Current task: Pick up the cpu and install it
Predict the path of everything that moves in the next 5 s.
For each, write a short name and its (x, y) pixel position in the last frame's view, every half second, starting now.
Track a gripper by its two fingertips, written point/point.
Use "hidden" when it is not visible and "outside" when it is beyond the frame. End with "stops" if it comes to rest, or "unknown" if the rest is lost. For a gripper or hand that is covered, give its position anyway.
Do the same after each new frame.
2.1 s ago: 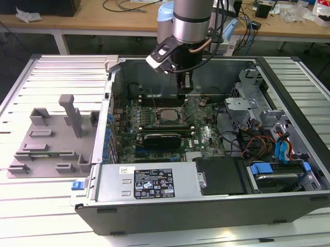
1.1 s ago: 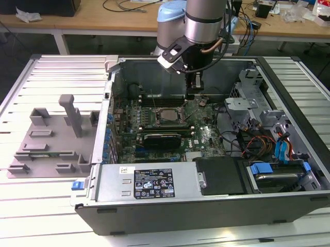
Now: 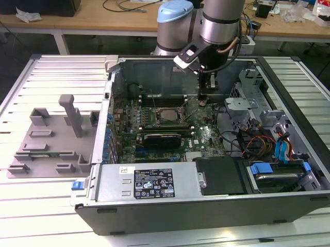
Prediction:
metal CPU socket retention plate: (189, 108) (189, 108) (189, 108) (189, 108) (189, 108) (189, 108) (188, 108) (186, 107) (183, 107) (181, 107) (176, 110)
gripper: (202, 99)/(202, 99) (201, 102)/(201, 102) (201, 105)/(201, 104) (201, 105)/(201, 105) (201, 105)/(201, 105) (201, 105)/(201, 105) (199, 105)/(199, 105) (196, 105)/(196, 105) (192, 105)/(191, 105) (187, 105)/(187, 105) (185, 105)/(185, 105)

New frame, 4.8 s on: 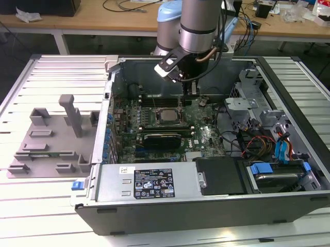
metal CPU socket retention plate: (179, 107) (171, 113) stops
gripper: (186, 105)/(186, 105) (185, 105)/(185, 105) (185, 105)/(185, 105) (182, 105)/(182, 105) (182, 105)/(181, 105) (177, 106)/(177, 105) (174, 107)/(174, 107) stops

